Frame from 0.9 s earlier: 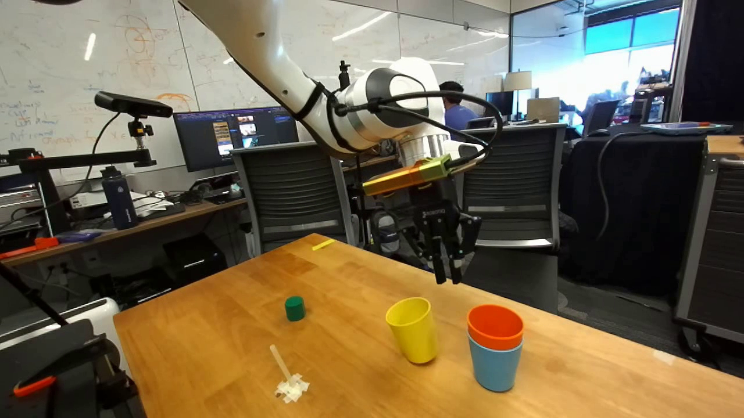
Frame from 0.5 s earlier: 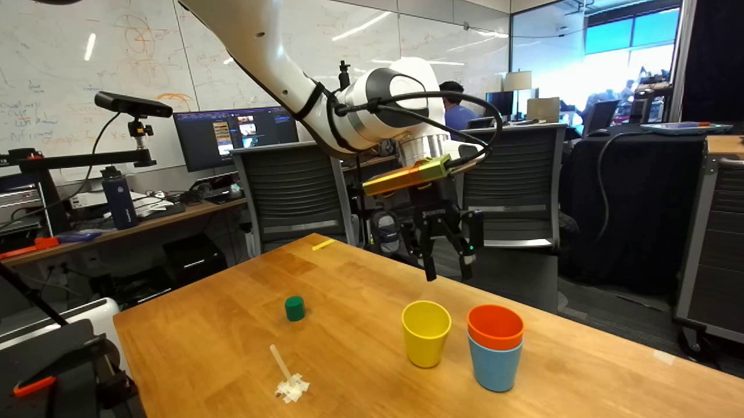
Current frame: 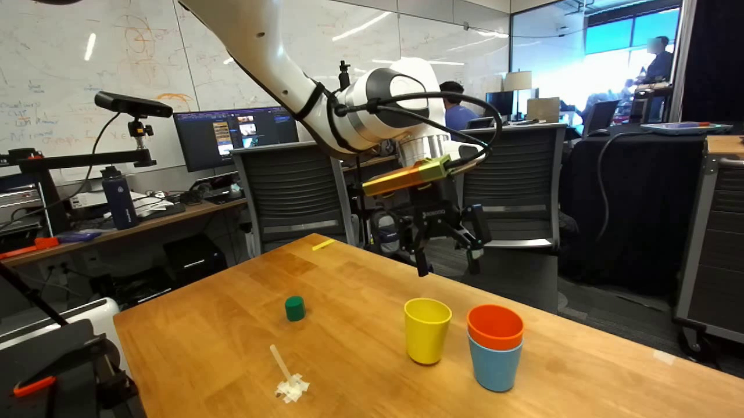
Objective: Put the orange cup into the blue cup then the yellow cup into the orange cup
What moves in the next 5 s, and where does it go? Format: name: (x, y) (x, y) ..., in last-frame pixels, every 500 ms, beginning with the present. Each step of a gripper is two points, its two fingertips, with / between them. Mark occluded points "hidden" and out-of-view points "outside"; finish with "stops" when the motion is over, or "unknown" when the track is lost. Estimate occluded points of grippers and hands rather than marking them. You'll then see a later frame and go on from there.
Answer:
yellow cup: (427, 330) (422, 333) (422, 333) (422, 333) (422, 334) (419, 337) (423, 332) (430, 325) (438, 313) (461, 273) (484, 233)
gripper: (475, 275)/(427, 276) (452, 291)/(406, 290) (420, 297)/(377, 297) (417, 309)/(374, 307) (417, 332)/(373, 328) (411, 345)/(391, 343) (408, 347)/(405, 347) (411, 344)/(407, 344) (420, 314)/(417, 314) (429, 262)/(426, 262) (469, 225)/(465, 226)

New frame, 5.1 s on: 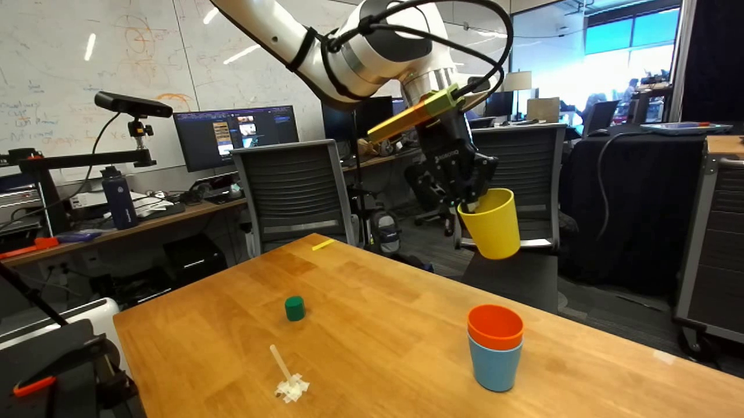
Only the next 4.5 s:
yellow cup: (491, 223) (480, 245) (471, 267) (474, 280) (485, 286) (494, 292) (497, 307) (500, 322) stops
gripper: (474, 228)/(470, 229) (463, 245)/(460, 245) (454, 269)/(450, 269) (456, 282)/(453, 282) (468, 284)/(464, 284) (473, 294)/(469, 294) (469, 307)/(466, 307) (479, 310)/(456, 307) (489, 286)/(440, 283) (463, 220)/(416, 225)

